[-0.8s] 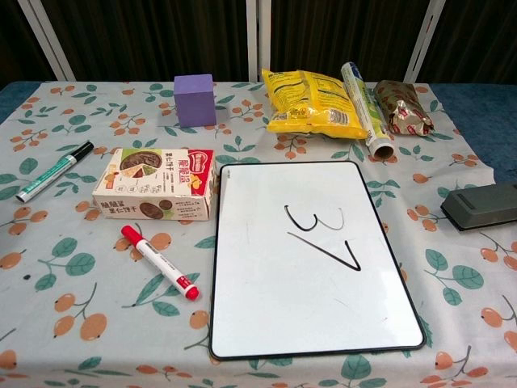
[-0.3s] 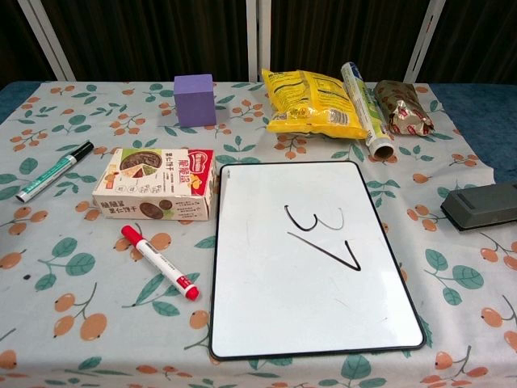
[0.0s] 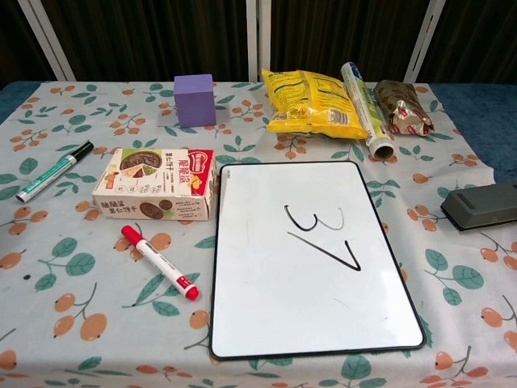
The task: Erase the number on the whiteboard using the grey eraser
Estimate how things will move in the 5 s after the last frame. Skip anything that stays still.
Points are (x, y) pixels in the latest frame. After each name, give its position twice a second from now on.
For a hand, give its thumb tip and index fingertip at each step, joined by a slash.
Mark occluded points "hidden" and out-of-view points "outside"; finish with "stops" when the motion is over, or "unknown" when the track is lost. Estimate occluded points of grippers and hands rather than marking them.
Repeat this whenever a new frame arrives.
grey whiteboard eraser: (487, 205) (487, 205) (487, 205) (487, 205) (488, 206) (487, 203) (480, 184) (448, 182) (412, 227) (379, 261) (343, 254)
five-fingered robot hand: outside outside (515, 212)/(473, 135) (508, 223)/(466, 168) (502, 220)/(471, 183) (497, 214)/(474, 184) (488, 197)/(468, 165) (459, 195)/(436, 161) (427, 241)/(396, 206) (395, 275)/(360, 240) (357, 267)/(325, 234)

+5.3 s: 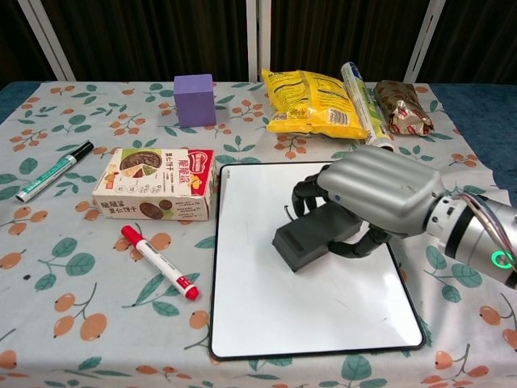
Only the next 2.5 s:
grey whiteboard eraser: (317, 235) (300, 195) (318, 195) (342, 233) (391, 248) (486, 180)
five-fingered robot hand: (330, 247)/(301, 216) (309, 206)/(285, 177) (326, 205)/(303, 176) (355, 246)/(324, 214) (408, 261)/(372, 227) (494, 194)/(473, 161)

